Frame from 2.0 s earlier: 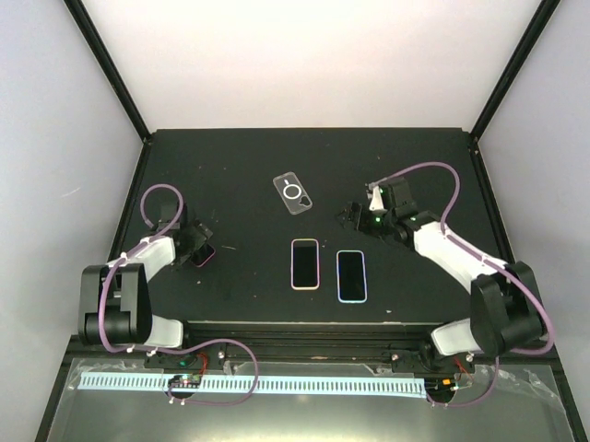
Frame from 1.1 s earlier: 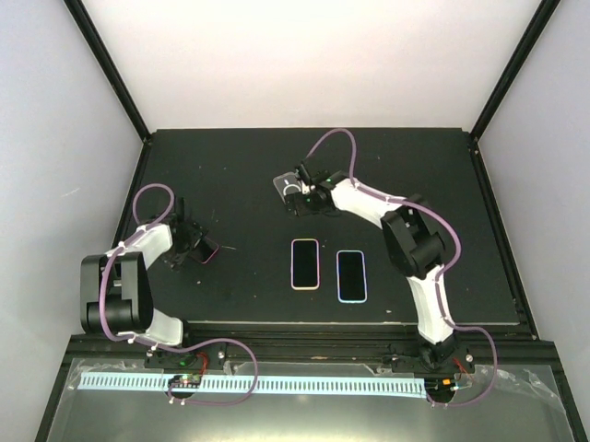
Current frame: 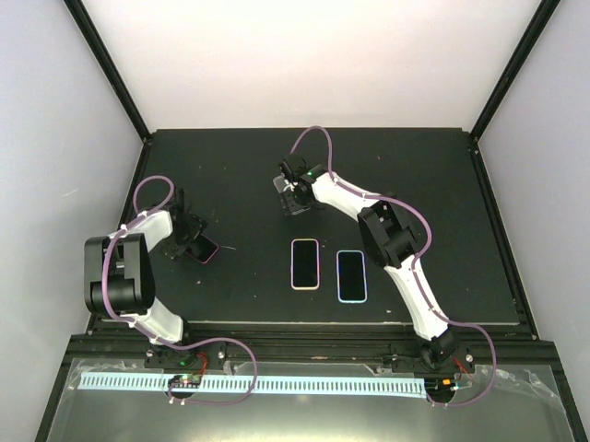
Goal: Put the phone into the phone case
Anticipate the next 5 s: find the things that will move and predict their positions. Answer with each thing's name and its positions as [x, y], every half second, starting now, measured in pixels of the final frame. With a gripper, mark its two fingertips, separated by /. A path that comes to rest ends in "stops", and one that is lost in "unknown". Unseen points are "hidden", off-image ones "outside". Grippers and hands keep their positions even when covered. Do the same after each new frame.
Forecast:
clear phone case: [292, 193] [294, 196] [298, 203] [296, 203] [278, 212] [268, 208] [263, 203] [264, 202] [266, 206] [262, 210] [257, 228]
black phone with magenta edge: [195, 243] [195, 243] [197, 240] [204, 239] stops
robot's left gripper: [181, 256]/[199, 231] [182, 254]/[198, 230] [186, 250]/[198, 231] [192, 248]/[204, 231] [215, 235]/[230, 219] [239, 214]/[244, 206] [254, 210]/[255, 204] [266, 210]/[266, 207] [267, 210]/[267, 210] [257, 214]/[257, 214] [248, 234]/[248, 234]
robot's right gripper: [288, 208]/[312, 200] [290, 211]/[313, 203] [294, 218]/[316, 211] [293, 218]/[316, 213] [279, 228]/[297, 227] [271, 222]/[279, 226] [272, 215]/[274, 222] [274, 216]/[275, 224] [275, 220]/[277, 229] [286, 217]/[293, 225] [292, 221]/[305, 229]

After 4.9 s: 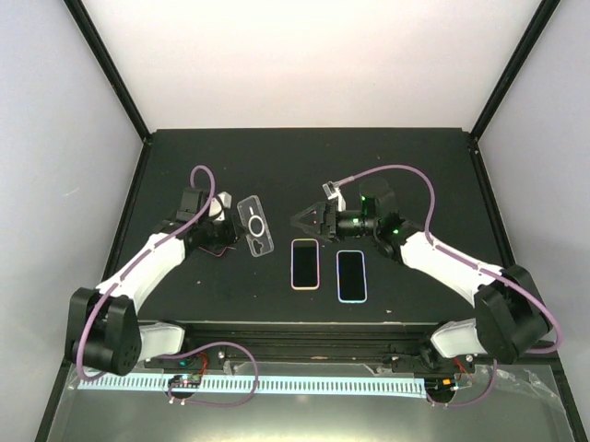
clear phone case: [255, 226] [264, 241] [264, 246] stops
black phone with magenta edge: [206, 239] [206, 239] [206, 239] [206, 239] [206, 239] [206, 239] [206, 239] [206, 239] [206, 239] [210, 245] [227, 247]
robot's left gripper: [247, 231]/[247, 231] [253, 246]/[253, 246] [250, 250]/[254, 249] [219, 232]/[251, 224] [203, 237]/[231, 220] [196, 250]/[217, 227] [195, 249]/[214, 225] [196, 249]/[215, 226] [198, 249]/[214, 229] [201, 255]/[217, 236] [217, 256]/[238, 241]
robot's right gripper: [291, 220]/[304, 229] [294, 221]/[309, 228] [296, 222]/[312, 228] [298, 223]/[315, 227] [300, 222]/[318, 226] [301, 220]/[320, 224] stops

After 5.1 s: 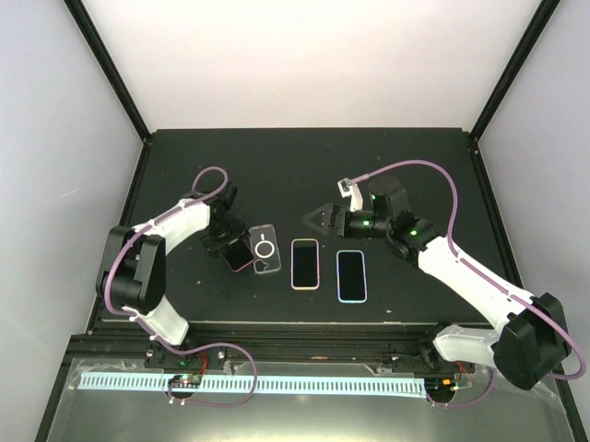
black phone with magenta edge: [232, 248] [255, 240] [264, 243] stops
robot's left gripper: [222, 253]/[243, 240] [245, 241]/[269, 232] [251, 247]/[275, 241] [252, 248]/[276, 242] [249, 248]/[273, 244] [248, 246]/[276, 241] [237, 241]/[265, 238] [233, 238]/[251, 232] [242, 238]/[254, 234] [252, 230]/[256, 229] [251, 233]/[256, 232]
robot's right gripper: [303, 219]/[323, 224] [304, 219]/[324, 223] [305, 220]/[325, 225] [306, 219]/[326, 224] [307, 219]/[327, 224] [307, 219]/[327, 224] [305, 225]/[325, 231] [303, 235]/[315, 239] [283, 227]/[292, 229] [274, 236]/[279, 236] [275, 236]/[278, 237]

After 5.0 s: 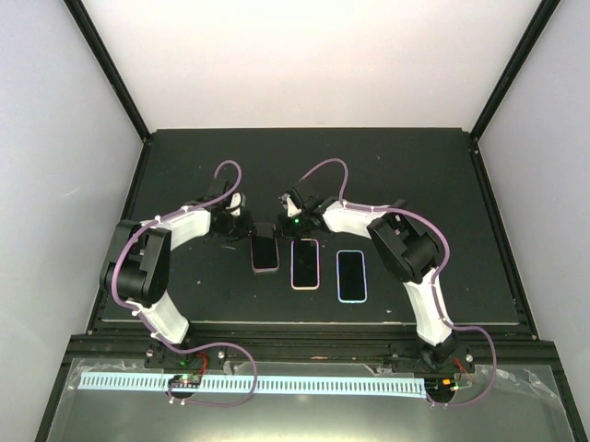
black phone with magenta edge: [265, 246] [265, 251] [265, 253] [263, 253] [261, 254] [259, 254] [261, 256] [260, 255] [257, 253] stops
robot's left gripper: [251, 233]/[256, 232] [250, 239]/[259, 236] [248, 250]/[256, 247] [254, 248]/[256, 248] [247, 250]/[251, 248] [245, 251]/[248, 250] [248, 254]/[250, 252] [247, 253]/[249, 252] [245, 253]/[249, 251] stops
robot's right gripper: [275, 237]/[278, 237] [277, 247]/[283, 247] [271, 246]/[282, 249] [267, 246]/[279, 250] [264, 245]/[274, 250] [255, 239]/[264, 245] [267, 248]/[279, 252] [262, 245]/[273, 250] [259, 239]/[269, 246] stops

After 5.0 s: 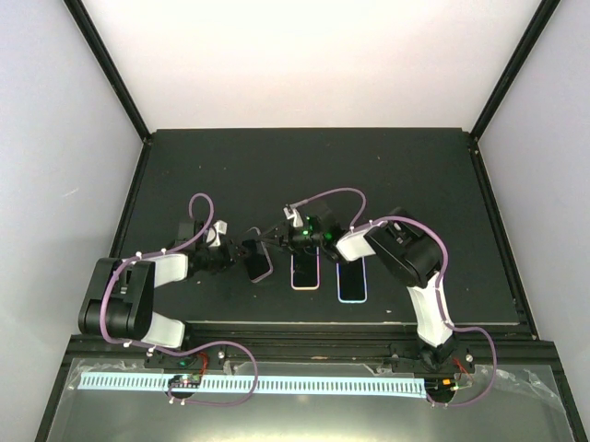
clear phone case: [256, 255] [262, 265] [266, 263] [266, 249] [265, 243] [266, 245] [266, 245] [265, 237] [265, 225] stops
black phone with magenta edge: [255, 254] [262, 264] [266, 263] [266, 249] [265, 243] [266, 245] [266, 245] [265, 237] [265, 225] stops
robot's left gripper: [245, 258]/[251, 253] [250, 265]/[256, 261] [248, 261]/[257, 255] [243, 240]/[253, 233] [246, 228]/[248, 226] [247, 226]/[247, 225] [248, 229]/[248, 229] [247, 237]/[249, 232] [252, 250]/[254, 244] [256, 250]/[257, 249] [255, 252]/[256, 251]
robot's right gripper: [259, 239]/[265, 244] [258, 259]/[263, 262] [265, 259]/[267, 260] [262, 241]/[263, 242] [264, 237]/[264, 239] [264, 236]/[264, 238] [265, 239]/[265, 241] [265, 223]/[265, 226] [264, 217]/[265, 220] [265, 218]/[266, 220] [266, 223]/[268, 226]

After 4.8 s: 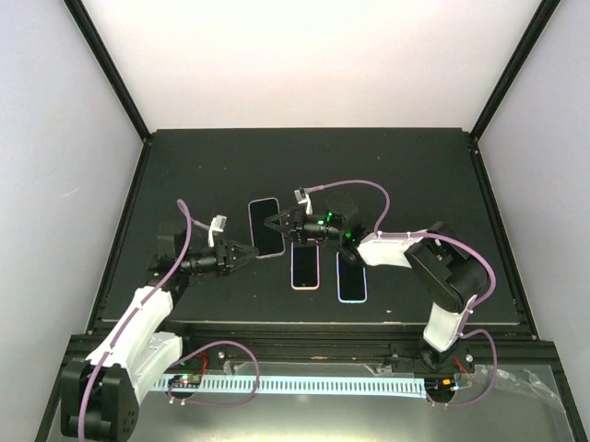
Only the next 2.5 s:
clear phone case: [266, 228] [268, 231] [264, 238] [263, 240] stops
black phone with magenta edge: [266, 228] [268, 231] [264, 238] [263, 240] stops
robot's left gripper: [256, 252]/[256, 251] [255, 252]/[256, 251] [253, 255]/[255, 253] [252, 257]/[253, 255] [239, 247]/[249, 240] [213, 212]/[238, 208]
robot's right gripper: [266, 221]/[267, 224] [268, 224]/[275, 234] [283, 219]/[293, 232] [289, 215]/[303, 224] [305, 212]/[327, 217] [341, 209]/[370, 210]

